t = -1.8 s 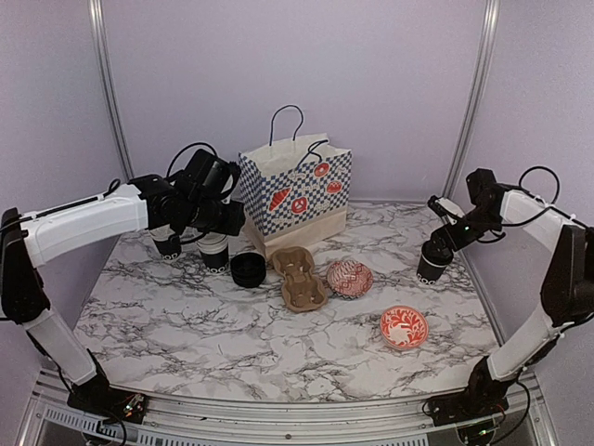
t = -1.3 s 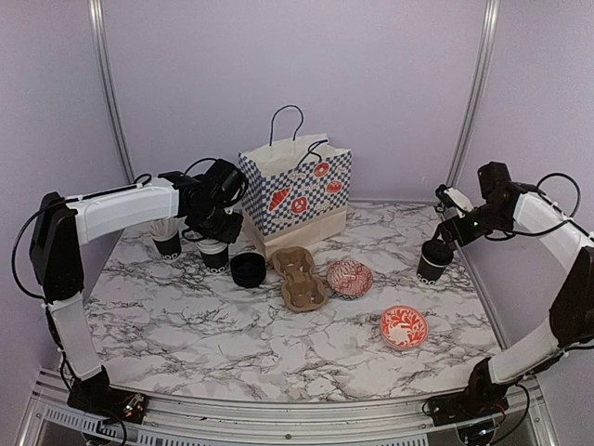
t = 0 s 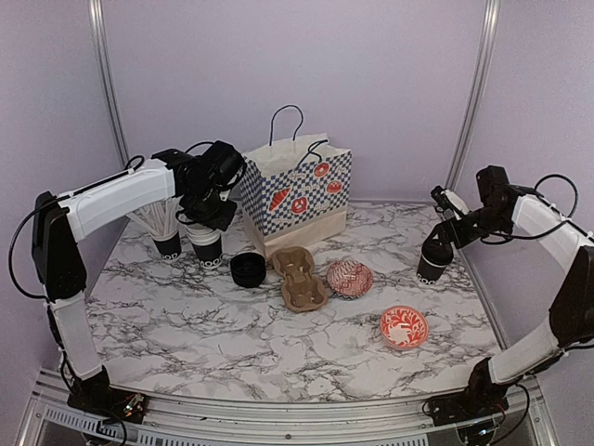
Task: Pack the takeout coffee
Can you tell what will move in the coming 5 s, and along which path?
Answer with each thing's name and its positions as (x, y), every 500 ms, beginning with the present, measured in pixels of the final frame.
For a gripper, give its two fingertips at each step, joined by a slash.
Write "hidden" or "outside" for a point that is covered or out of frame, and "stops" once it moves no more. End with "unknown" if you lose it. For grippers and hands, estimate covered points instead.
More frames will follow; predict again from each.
black paper coffee cup: (205, 242) (203, 236) (238, 248) (272, 261) (295, 329) (300, 339) (303, 347) stops
robot's left gripper: (216, 222)/(216, 222) (215, 222)/(215, 222) (215, 207)/(215, 207) (281, 254)/(281, 254) (311, 331)/(311, 331) (311, 340)/(315, 348) (292, 268)/(302, 278) (256, 258)/(269, 266) (256, 262)/(268, 269) (255, 263)/(263, 268) (257, 268)/(261, 271)
robot's right gripper: (426, 244)/(443, 236) (417, 242)/(433, 230) (414, 242)/(430, 229) (413, 242)/(428, 229) (411, 242)/(426, 229) (411, 246)/(426, 233) stops

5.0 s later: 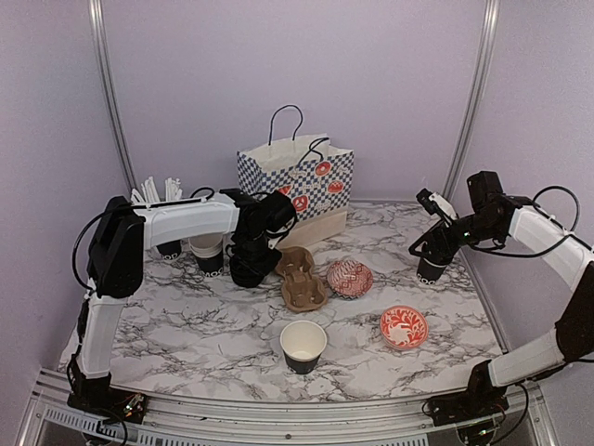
black plastic cup lid: (248, 267) (252, 247) (277, 204) (291, 180) (297, 177) (302, 180) (306, 189) (309, 226) (311, 271) (313, 316) (311, 326)
robot's left gripper: (257, 268)/(260, 271) (261, 255)/(263, 256) (286, 182)/(287, 182) (297, 180)/(297, 180) (300, 174)/(300, 173) (307, 178)/(307, 178) (306, 182)/(307, 180) (254, 238)/(263, 240) (244, 297)/(255, 299) (258, 328)/(268, 331) (267, 335)/(277, 337)
robot's right gripper: (410, 251)/(424, 238) (410, 251)/(424, 238) (397, 193)/(403, 179) (322, 193)/(312, 185) (313, 185)/(298, 177) (312, 181)/(298, 175) (311, 186)/(300, 180) (322, 241)/(319, 219) (324, 316)/(314, 290) (318, 330)/(307, 305) (315, 336)/(304, 311)

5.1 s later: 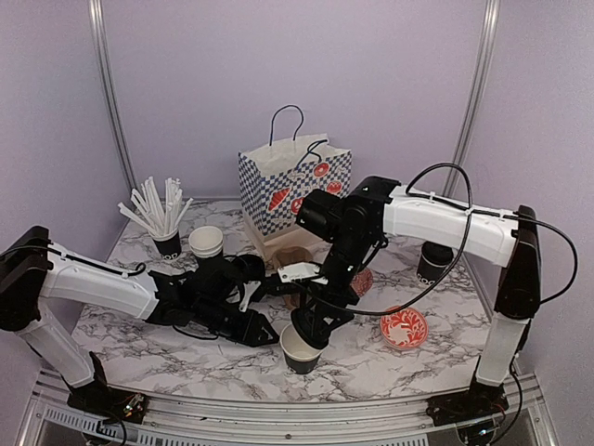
black paper coffee cup: (303, 347) (303, 347) (303, 347) (303, 348) (301, 352) (297, 358) (314, 363) (323, 379) (324, 400) (323, 391) (318, 341)
black plastic cup lid: (310, 328) (309, 331) (312, 327) (311, 329) (310, 335) (310, 345) (349, 359) (366, 364) stops
robot's left gripper: (268, 338)/(278, 340) (270, 337)/(279, 339) (268, 340)/(278, 342) (268, 340)/(278, 342) (270, 342)/(279, 343) (270, 342)/(280, 344) (264, 335)/(275, 338) (292, 322)/(308, 350) (315, 372)/(323, 412) (316, 390)/(316, 427) (313, 385)/(312, 417)
robot's right gripper: (315, 337)/(304, 312) (313, 340)/(302, 315) (316, 335)/(306, 308) (316, 338)/(306, 311) (315, 344)/(304, 317) (312, 357)/(298, 326) (308, 350)/(295, 318) (363, 300)/(358, 267) (380, 303)/(378, 272) (376, 304)/(374, 275) (374, 302)/(371, 275)

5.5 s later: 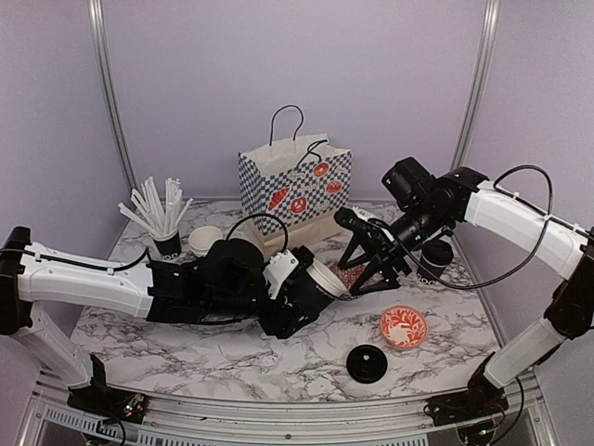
black paper coffee cup: (313, 291) (310, 286) (296, 328) (294, 338) stops
black plastic cup lid: (367, 363) (367, 363) (367, 363) (367, 363) (367, 363) (367, 363) (367, 363) (357, 343) (331, 281) (315, 222) (317, 224)
robot's left gripper: (298, 295)/(317, 317) (293, 283)/(321, 309) (214, 273)/(250, 291) (193, 278)/(230, 291) (205, 270)/(237, 284) (208, 263)/(241, 277) (209, 263)/(241, 278) (211, 263)/(243, 279) (240, 235)/(267, 268) (287, 226)/(312, 274) (298, 208)/(329, 254)
robot's right gripper: (352, 293)/(340, 268) (326, 287)/(326, 286) (302, 336)/(302, 335) (304, 362)/(295, 342) (360, 344)/(351, 321) (387, 385)/(375, 365) (381, 385)/(374, 373) (373, 376)/(372, 374) (337, 294)/(336, 292) (329, 247)/(328, 245) (332, 248)/(330, 246)

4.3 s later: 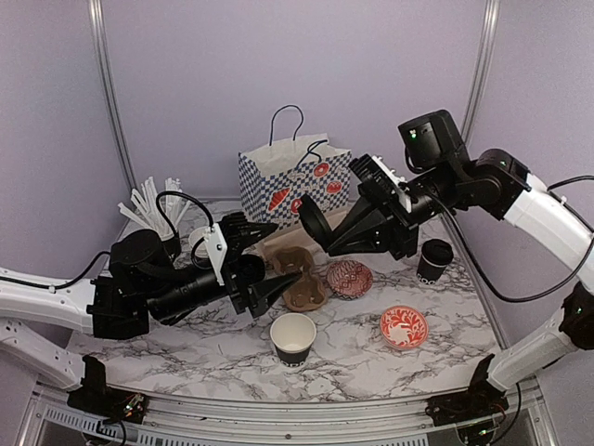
black plastic cup lid: (315, 221) (316, 223) (318, 222) (318, 228) (300, 256) (294, 305) (291, 316) (293, 323) (296, 329) stops
robot's left gripper: (276, 227)/(300, 273) (294, 212)/(325, 260) (305, 209)/(337, 254) (301, 214)/(331, 252) (283, 247)/(307, 273) (280, 297)/(302, 318) (278, 306)/(299, 327) (280, 312)/(300, 332) (283, 318)/(303, 341) (286, 314)/(306, 337) (279, 315)/(298, 339)
robot's right gripper: (328, 249)/(327, 246) (332, 248)/(330, 246) (332, 247)/(330, 245) (353, 237)/(337, 212) (360, 269)/(359, 250) (342, 295)/(340, 277) (339, 301)/(338, 283) stops

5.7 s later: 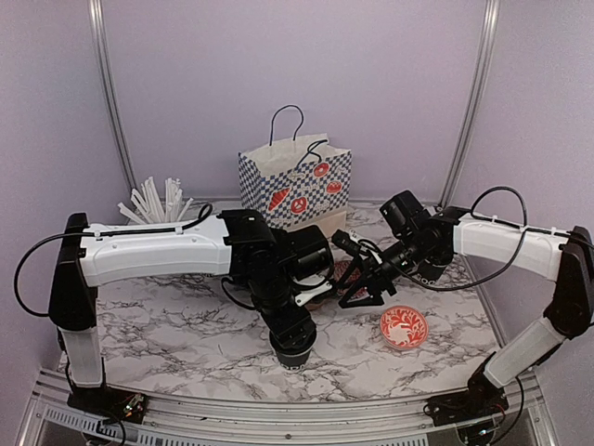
robot's left gripper: (283, 322)/(301, 347) (280, 312)/(305, 346) (252, 295)/(284, 315) (267, 312)/(295, 319) (276, 324)/(298, 328) (279, 326)/(300, 330) (281, 326)/(301, 330) (280, 327)/(299, 330) (269, 313)/(299, 324) (263, 303)/(289, 313) (267, 321)/(286, 326)
robot's right gripper: (341, 304)/(339, 287) (342, 306)/(340, 288) (343, 320)/(341, 308) (329, 334)/(326, 332) (321, 336)/(319, 335) (319, 336)/(317, 337) (317, 337)/(316, 339) (315, 337)/(316, 338) (314, 331)/(315, 329) (315, 338)/(316, 324) (308, 342)/(310, 324)

